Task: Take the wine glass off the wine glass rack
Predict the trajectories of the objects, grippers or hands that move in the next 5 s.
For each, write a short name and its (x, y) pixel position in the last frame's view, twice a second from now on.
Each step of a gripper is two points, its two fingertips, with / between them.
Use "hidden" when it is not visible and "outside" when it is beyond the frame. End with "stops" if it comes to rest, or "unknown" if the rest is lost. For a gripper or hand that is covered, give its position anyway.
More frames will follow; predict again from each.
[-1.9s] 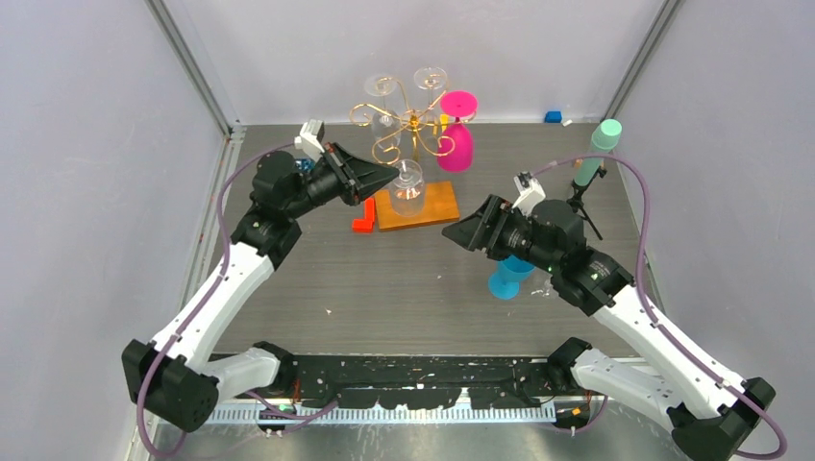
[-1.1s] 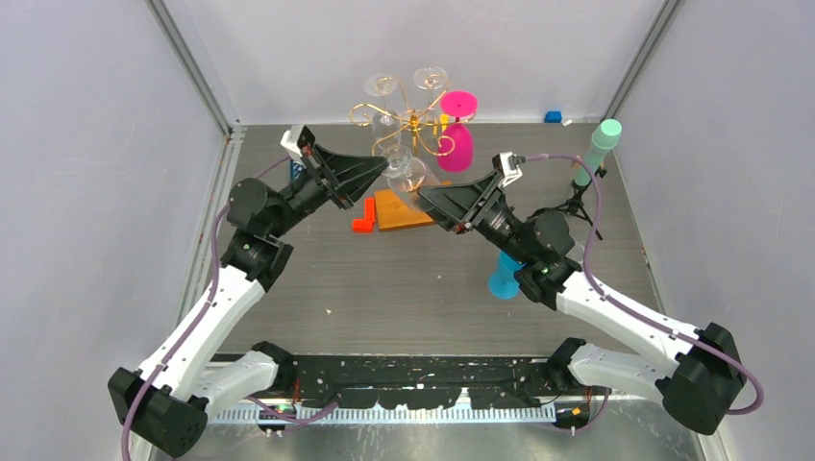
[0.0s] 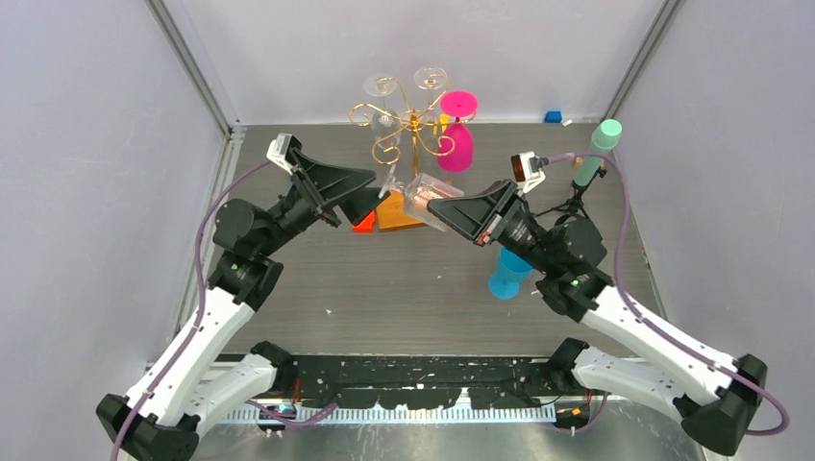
clear ribbed wine glass: (424, 199) (456, 236) (459, 259) (453, 270) (455, 274) stops
robot's left gripper: (387, 189)/(373, 171) (370, 228)/(384, 233) (338, 231)/(365, 241) (330, 239)/(358, 249) (332, 246)/(360, 256) (333, 248)/(362, 257) (326, 239)/(358, 246) (314, 216)/(350, 222) (311, 197)/(349, 201) (323, 187)/(359, 195) (330, 188)/(366, 197)
robot's right gripper: (431, 200)/(430, 200) (447, 234)/(450, 235) (450, 263)/(455, 263) (442, 276)/(446, 275) (445, 280)/(449, 279) (444, 280)/(454, 280) (441, 259)/(458, 260) (456, 182)/(485, 183) (475, 103)/(499, 115) (466, 99)/(481, 108) (468, 98)/(476, 104)

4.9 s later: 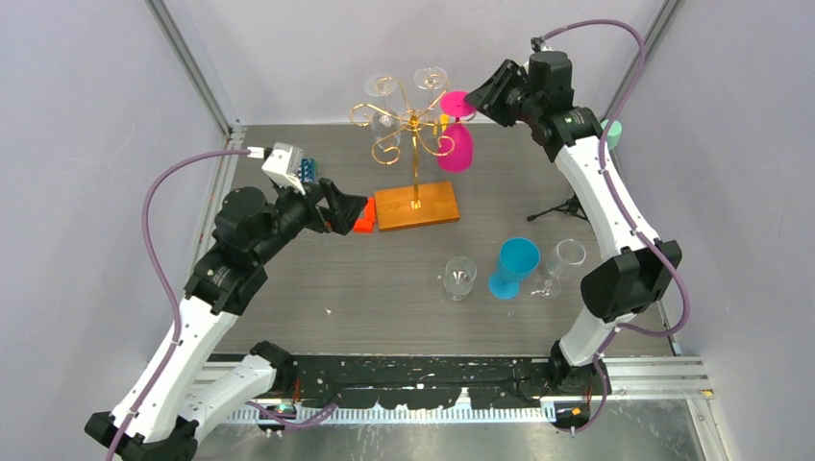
pink wine glass: (456, 135) (465, 131) (470, 132) (472, 132) (477, 132) (466, 136) (452, 128) (464, 111) (484, 92) (493, 87) (459, 170)
robot's left gripper: (330, 187)/(365, 197) (331, 189)/(366, 198) (330, 189)/(366, 198) (329, 190)/(365, 198) (329, 189)/(365, 198) (328, 189)/(364, 198) (326, 189)/(362, 197) (325, 188)/(361, 196) (326, 189)/(363, 197) (344, 188)/(375, 192) (391, 189)/(398, 182)
robot's right gripper: (468, 99)/(478, 106) (467, 95)/(469, 97) (456, 95)/(458, 97) (461, 93)/(462, 94) (473, 92)/(473, 93) (457, 99)/(457, 99) (445, 90)/(446, 90) (456, 74)/(457, 75) (473, 56)/(474, 56) (502, 49)/(502, 50) (483, 134)/(482, 135)

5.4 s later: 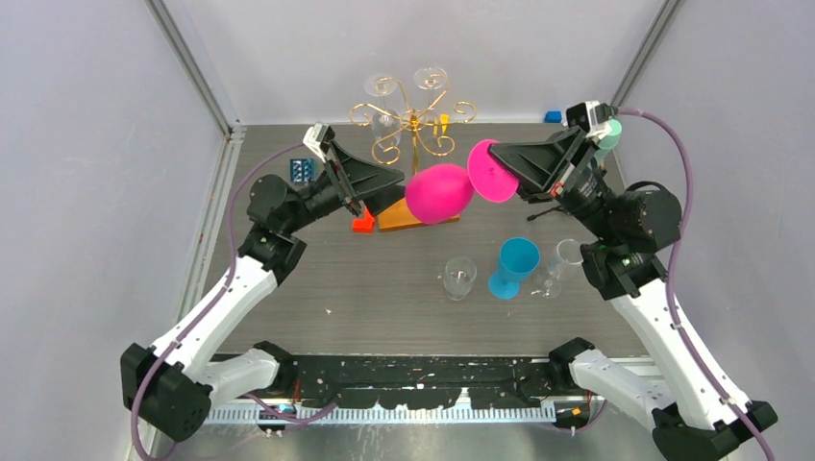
pink wine glass: (455, 186) (429, 183) (422, 178) (421, 192) (400, 227) (385, 259) (391, 266) (401, 264) stops
robot's left gripper: (408, 189)/(402, 172) (408, 184)/(398, 172) (387, 168)/(387, 168) (399, 177)/(398, 176) (388, 228)/(389, 228) (388, 263)/(389, 264) (414, 270)/(415, 271) (419, 264)/(422, 265) (412, 255)/(432, 266) (394, 189)/(432, 206) (330, 105)/(356, 93)
robot's right gripper: (487, 144)/(486, 144) (460, 140)/(459, 140) (469, 137)/(467, 138) (485, 144)/(476, 164) (502, 165)/(516, 185) (503, 179)/(522, 198) (510, 183)/(529, 202) (512, 187)/(532, 206) (511, 187)/(531, 206) (509, 188)/(528, 207) (499, 190)/(518, 208)

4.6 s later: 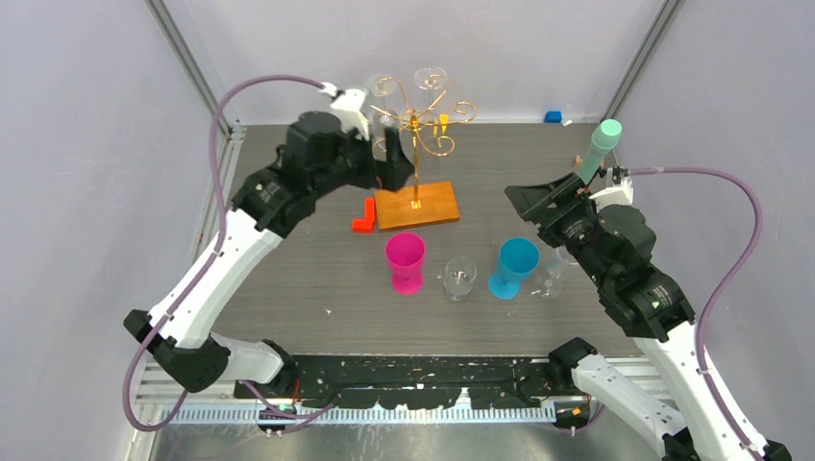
clear smooth wine glass: (385, 115) (385, 115) (385, 115) (385, 115) (380, 113) (384, 102) (387, 95) (390, 88) (395, 98) (379, 104) (336, 121)
robot's left gripper: (375, 160)/(415, 169) (329, 97)/(349, 83) (354, 77)/(366, 64) (365, 85)/(372, 75) (375, 80)/(377, 78) (377, 73)/(378, 72) (377, 60)/(377, 59) (382, 56)/(382, 55) (388, 62)/(388, 62) (378, 73)/(378, 72) (321, 87)/(321, 86)
robot's right gripper: (507, 188)/(526, 207) (497, 191)/(517, 209) (499, 191)/(517, 209) (499, 192)/(517, 209) (500, 193)/(519, 210) (503, 193)/(521, 210) (506, 195)/(525, 212) (507, 196)/(525, 213) (507, 196)/(525, 213) (506, 195)/(525, 213) (494, 202)/(515, 216)

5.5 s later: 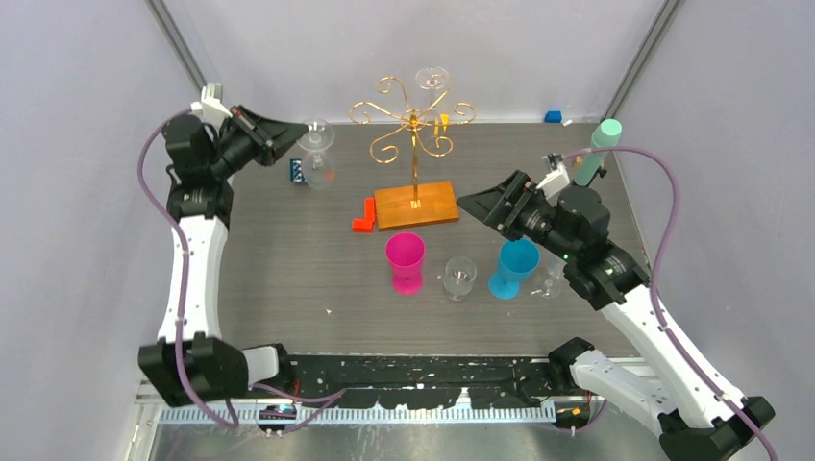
clear smooth wine glass: (318, 157) (340, 212) (354, 234) (360, 236) (363, 228) (379, 209) (398, 192) (395, 178) (393, 171) (387, 167) (379, 162)
robot's left gripper: (305, 127)/(305, 126) (324, 176)/(324, 176) (343, 204)/(343, 204) (345, 197)/(345, 197) (345, 199)/(345, 188) (345, 199)/(343, 175) (355, 197)/(348, 177) (360, 196)/(351, 177) (357, 183)/(347, 171) (351, 175)/(340, 165) (342, 164)/(327, 153)
robot's right gripper: (460, 200)/(477, 212) (396, 225)/(411, 218) (352, 238)/(364, 213) (341, 228)/(345, 218) (345, 210)/(347, 207) (372, 189)/(375, 187) (410, 159)/(412, 157) (407, 144)/(409, 143) (413, 138)/(414, 137) (404, 137)/(405, 136) (400, 135)/(401, 134)

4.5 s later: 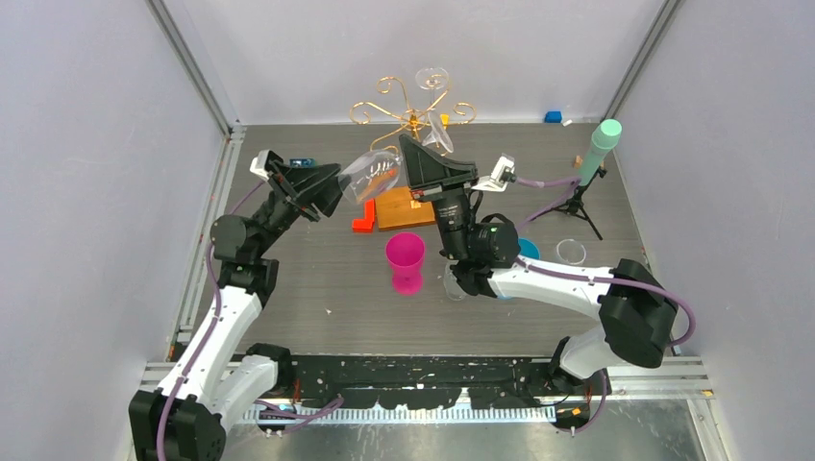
clear smooth wine glass: (386, 167) (378, 162) (369, 158) (369, 155) (371, 142) (330, 110) (332, 155) (337, 204) (343, 249) (354, 262) (358, 262)
robot's left gripper: (349, 173)/(338, 163) (340, 163)/(325, 151) (334, 158)/(323, 151) (331, 156)/(330, 155) (331, 136)/(329, 135) (297, 108)/(297, 108) (278, 125)/(279, 124) (294, 169)/(295, 168) (348, 238)/(350, 238) (360, 255)/(361, 255) (357, 248)/(372, 250)
robot's right gripper: (403, 137)/(404, 136) (398, 134)/(399, 133) (389, 127)/(390, 127) (389, 124)/(391, 125) (395, 128)/(408, 131) (412, 147)/(427, 142) (411, 163)/(433, 159) (414, 167)/(436, 166) (419, 171)/(441, 172) (425, 173)/(446, 176) (428, 175)/(449, 179)

